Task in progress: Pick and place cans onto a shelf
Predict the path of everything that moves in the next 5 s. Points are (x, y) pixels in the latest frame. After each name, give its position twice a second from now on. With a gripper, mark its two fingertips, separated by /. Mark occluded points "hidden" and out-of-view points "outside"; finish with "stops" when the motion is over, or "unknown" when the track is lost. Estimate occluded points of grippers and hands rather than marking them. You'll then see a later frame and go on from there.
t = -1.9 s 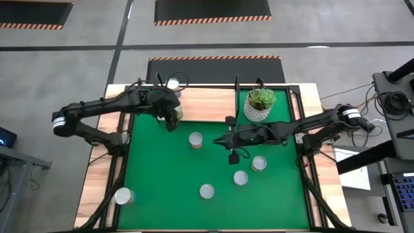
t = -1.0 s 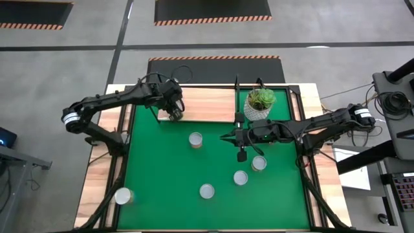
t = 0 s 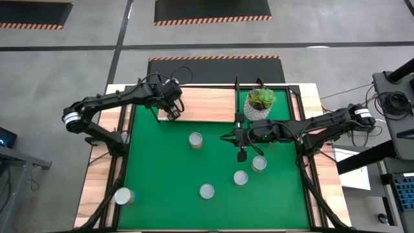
blue and green can: (125, 196) (125, 196) (125, 196) (125, 196) (125, 196) hidden hidden (146, 190) (149, 190) (153, 189) (155, 188)
robot's left gripper: (171, 104)/(171, 104) (172, 100)/(172, 100) (180, 105)/(180, 105) (181, 149)/(181, 149) (147, 177)/(147, 177) (121, 196)/(121, 196) (123, 197)/(123, 197) (130, 196)/(130, 196) (149, 190)/(149, 190) (144, 189)/(148, 189) (149, 184)/(157, 187)

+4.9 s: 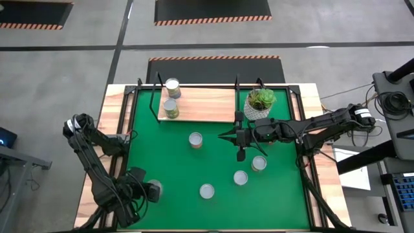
blue and green can: (155, 188) (155, 188) (155, 188) (155, 188) (155, 188) (155, 188) (155, 188) (159, 187) (174, 172) (187, 139) hidden
robot's left gripper: (150, 185)/(157, 187) (146, 185)/(158, 189) (145, 187)/(159, 191) (147, 188)/(161, 194) (145, 186)/(159, 192) (145, 185)/(160, 191) (146, 185)/(161, 191) (150, 185)/(162, 191) (168, 165)/(180, 174) (183, 132)/(193, 144) (195, 107)/(204, 119)
robot's right gripper: (218, 136)/(218, 136) (218, 136)/(218, 136) (218, 136)/(218, 136) (218, 136)/(218, 136) (218, 136)/(218, 136) (218, 136)/(218, 136) (218, 136)/(218, 136) (218, 136)/(218, 136) (218, 136)/(218, 136) (227, 133)/(227, 133) (237, 136)/(237, 136)

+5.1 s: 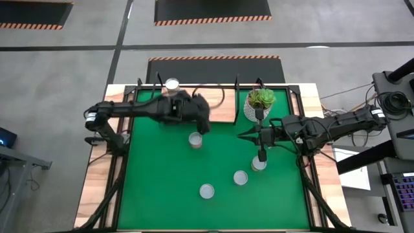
robot's left gripper: (198, 102)/(207, 114) (196, 97)/(205, 106) (198, 97)/(206, 107) (198, 99)/(206, 108) (199, 99)/(207, 108) (198, 98)/(207, 108) (203, 92)/(212, 105) (201, 100)/(203, 103) (193, 91)/(194, 92) (192, 87)/(192, 87) (204, 111)/(204, 111)

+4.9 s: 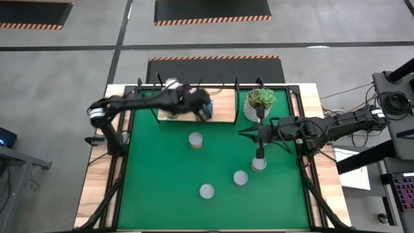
blue and green can: (204, 106) (204, 104) (204, 104) (204, 104) (203, 107) (204, 108) (203, 110) (204, 128) (203, 133) (202, 135) (199, 139)
robot's left gripper: (201, 103)/(201, 103) (198, 141)/(198, 141) (180, 132)/(180, 132) (178, 132)/(178, 132) (179, 132)/(179, 132) (178, 131)/(178, 131) (179, 132)/(179, 132) (180, 134)/(180, 134) (184, 137)/(184, 137) (190, 135)/(192, 147) (195, 131)/(198, 150)
robot's right gripper: (237, 132)/(237, 132) (230, 123)/(230, 123) (211, 103)/(211, 103) (197, 101)/(198, 94) (198, 108)/(199, 94) (200, 112)/(202, 98) (201, 112)/(202, 101) (204, 136)/(204, 123) (203, 134)/(206, 120) (199, 142)/(201, 127) (197, 145)/(199, 130)

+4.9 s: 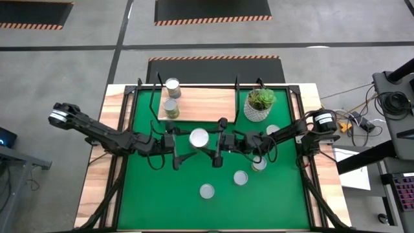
blue and green can: (199, 138) (197, 139) (195, 139) (193, 139) (192, 140) (192, 140) (192, 139) (192, 139) (194, 131) (198, 112) (198, 94)
robot's left gripper: (194, 133)/(197, 151) (196, 132)/(199, 149) (196, 133)/(199, 148) (190, 133)/(192, 148) (189, 133)/(191, 148) (189, 133)/(192, 148) (189, 133)/(192, 148) (189, 133)/(192, 147) (189, 131)/(192, 149) (176, 122)/(179, 141) (170, 120)/(173, 138)
robot's right gripper: (197, 144)/(199, 130) (192, 146)/(194, 131) (191, 148)/(193, 130) (195, 145)/(197, 126) (202, 144)/(203, 124) (206, 149)/(206, 129) (193, 149)/(193, 130) (187, 144)/(188, 129) (188, 141)/(191, 127) (194, 114)/(201, 102) (193, 90)/(203, 83)

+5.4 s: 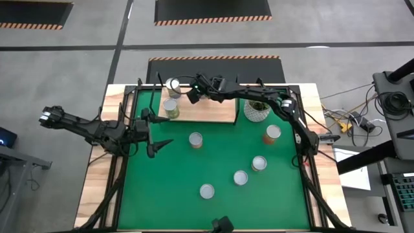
robot's right gripper: (196, 87)/(206, 82) (194, 88)/(206, 82) (197, 88)/(207, 79) (208, 97)/(210, 94) (205, 91)/(205, 91) (201, 89)/(201, 89) (200, 110)/(200, 110) (213, 150)/(213, 150) (246, 143)/(246, 143) (267, 134)/(270, 133) (268, 136)/(280, 130)

